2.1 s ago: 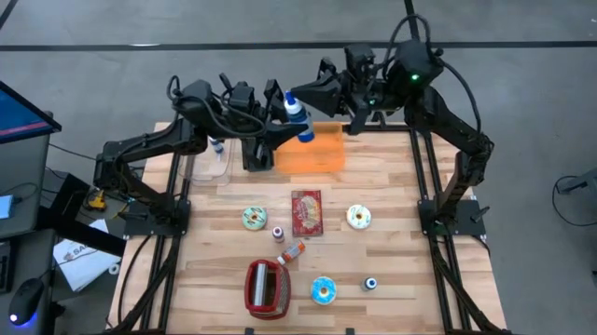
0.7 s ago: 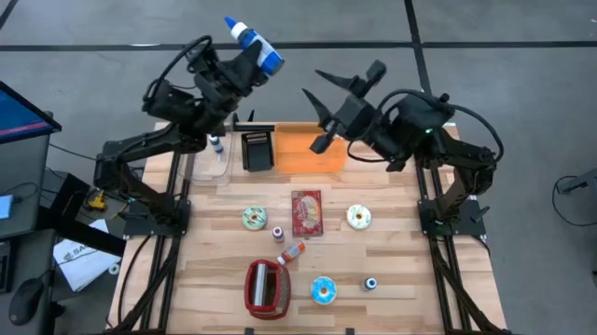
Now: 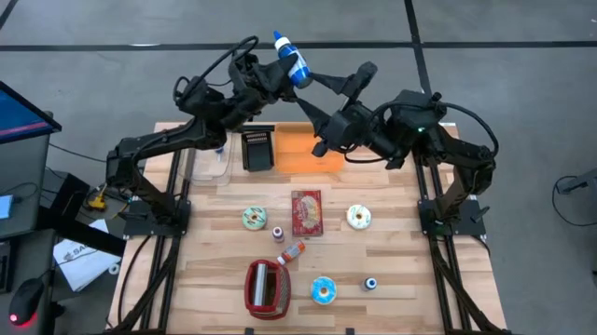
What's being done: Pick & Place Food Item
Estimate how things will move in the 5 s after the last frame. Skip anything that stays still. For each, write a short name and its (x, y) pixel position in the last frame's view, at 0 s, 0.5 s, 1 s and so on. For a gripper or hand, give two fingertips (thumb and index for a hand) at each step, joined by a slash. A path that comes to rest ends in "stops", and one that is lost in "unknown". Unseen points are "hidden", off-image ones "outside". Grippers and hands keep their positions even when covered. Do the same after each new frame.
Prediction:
blue and white glue bottle: (293, 61) (294, 64) (295, 66) (296, 68) (296, 68) (296, 67) (296, 67) (295, 66) (294, 65) (302, 57) (322, 58)
robot's left gripper: (303, 59)/(298, 56) (305, 63)/(299, 60) (305, 64)/(299, 61) (306, 64)/(299, 60) (307, 65)/(301, 61) (307, 65)/(301, 62) (308, 67)/(302, 63) (308, 67)/(302, 63) (307, 65)/(300, 62) (305, 63)/(297, 60) (277, 43)/(273, 47)
robot's right gripper: (297, 98)/(309, 75) (298, 94)/(308, 71) (300, 89)/(308, 70) (298, 94)/(304, 76) (295, 100)/(301, 82) (297, 95)/(303, 78) (300, 92)/(305, 77) (301, 89)/(305, 78) (303, 87)/(307, 75) (306, 81)/(311, 69) (324, 74)/(334, 62)

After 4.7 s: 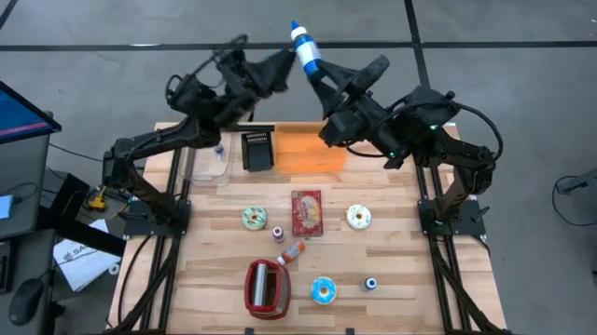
blue and white glue bottle: (307, 52) (332, 61) (323, 96) (312, 113) (299, 119) (291, 123) (292, 125) (292, 127) (293, 129) (292, 118) (285, 117)
robot's left gripper: (295, 51)/(288, 50) (273, 62)/(271, 71) (269, 98)/(267, 115) (271, 113)/(272, 133) (269, 112)/(269, 132) (274, 114)/(274, 140) (277, 116)/(277, 144) (276, 113)/(276, 141) (274, 114)/(272, 143) (270, 112)/(267, 142) (278, 113)/(276, 142)
robot's right gripper: (311, 76)/(317, 64) (336, 79)/(348, 66) (345, 110)/(350, 99) (330, 121)/(332, 112) (322, 119)/(323, 109) (313, 123)/(314, 113) (312, 121)/(313, 111) (314, 123)/(314, 113) (316, 125)/(316, 114) (316, 117)/(316, 106) (309, 114)/(309, 103)

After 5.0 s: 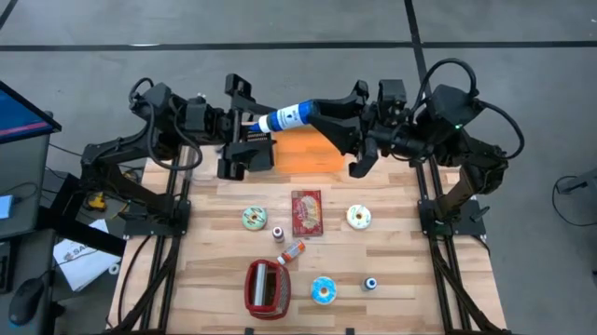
blue and white glue bottle: (285, 117) (286, 117) (288, 116) (289, 116) (289, 115) (290, 114) (290, 113) (277, 81) (258, 108) (209, 141) hidden
robot's left gripper: (278, 113)/(276, 142) (276, 112)/(274, 138) (276, 111)/(274, 136) (275, 108)/(273, 133) (275, 107)/(273, 132) (275, 109)/(274, 126) (275, 108)/(274, 121) (262, 85)/(264, 96) (245, 104)/(248, 111) (200, 138)/(204, 143) (206, 129)/(211, 133)
robot's right gripper: (309, 114)/(309, 103) (310, 114)/(310, 104) (311, 114)/(312, 103) (313, 114)/(314, 103) (313, 114)/(314, 103) (313, 113)/(313, 102) (312, 114)/(313, 103) (331, 121)/(331, 104) (350, 147)/(358, 136) (367, 151)/(375, 142) (375, 148)/(381, 139)

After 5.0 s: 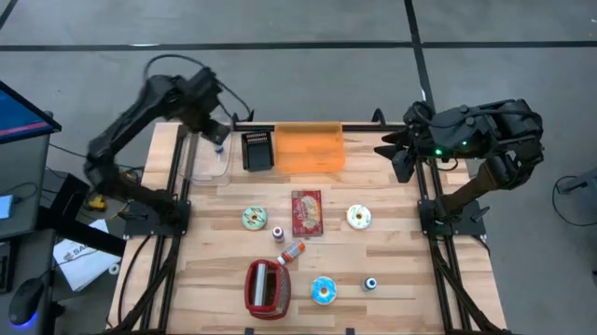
blue and white glue bottle: hidden (201, 114) (204, 121) (203, 124) (204, 130) (206, 135) (207, 139) (207, 139) (209, 135) (210, 133) (211, 131)
hand on the left: outside outside outside outside (201, 333)/(193, 325) (201, 333)/(192, 327) (203, 333)/(191, 325) (207, 333)/(189, 318) (216, 332)/(190, 313) (217, 327)/(189, 308) (218, 324)/(189, 304)
robot's left gripper: (205, 130)/(211, 134) (195, 112)/(202, 112) (197, 117)/(204, 116) (198, 125)/(202, 120) (199, 129)/(201, 123) (200, 139)/(201, 133) (203, 146)/(203, 140) (203, 144)/(203, 136) (205, 136)/(205, 128) (205, 132)/(205, 124) (204, 128)/(204, 118)
robot's right gripper: (374, 149)/(381, 139) (376, 148)/(383, 138) (380, 146)/(386, 136) (386, 145)/(392, 135) (388, 144)/(394, 134) stops

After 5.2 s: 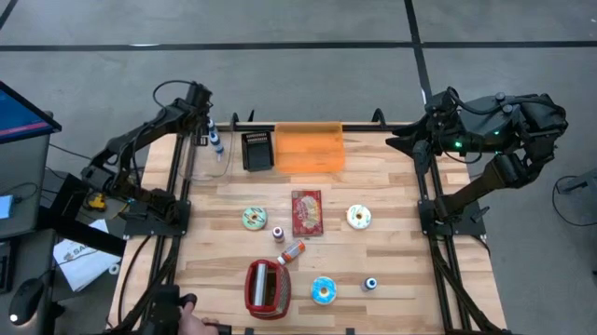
hand on the left: (218, 322)/(189, 302) (192, 330)/(177, 324) outside outside outside outside outside outside outside outside outside
robot's left gripper: (205, 123)/(205, 114) (204, 81)/(207, 72) (233, 88)/(231, 92) (228, 79)/(228, 92) (231, 82)/(231, 95) (232, 86)/(231, 100) (233, 90)/(231, 104) (233, 90)/(231, 104) (228, 90)/(226, 104) (212, 91)/(211, 106) (215, 98)/(214, 112)
robot's right gripper: (386, 140)/(391, 132) (386, 140)/(391, 131) (388, 140)/(394, 131) (375, 209)/(381, 200) (376, 274)/(385, 270) (365, 291)/(376, 287) (365, 283)/(376, 279) (365, 281)/(375, 277) (365, 282)/(375, 278) (369, 279)/(375, 276) (357, 242)/(362, 239)

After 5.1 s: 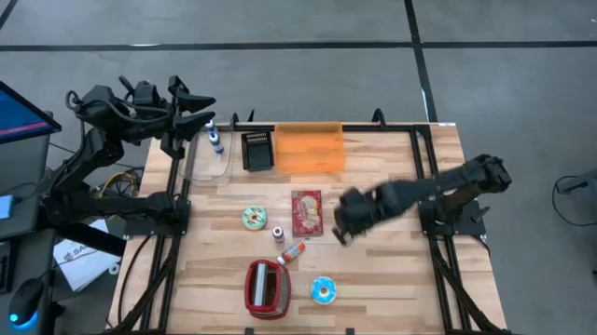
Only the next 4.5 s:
blue and white glue bottle: hidden (293, 151) (294, 156) (291, 160) (278, 151) (276, 148) (274, 145) (272, 142) (271, 140) (270, 136)
robot's left gripper: (216, 99)/(215, 111) (207, 103)/(211, 110) (229, 132)/(232, 143) (271, 149)/(272, 165) (280, 142)/(285, 157) (277, 137)/(283, 151) (275, 137)/(280, 147) (272, 132)/(278, 143) (273, 132)/(278, 141) (272, 130)/(276, 137)
robot's right gripper: (350, 227)/(354, 223) (309, 161)/(313, 158) (304, 148)/(307, 144) (295, 155)/(299, 152) (283, 147)/(287, 145) (277, 146)/(281, 144) (271, 143)/(274, 142) (272, 142)/(275, 140) (272, 141)/(275, 140) (268, 139)/(272, 136)

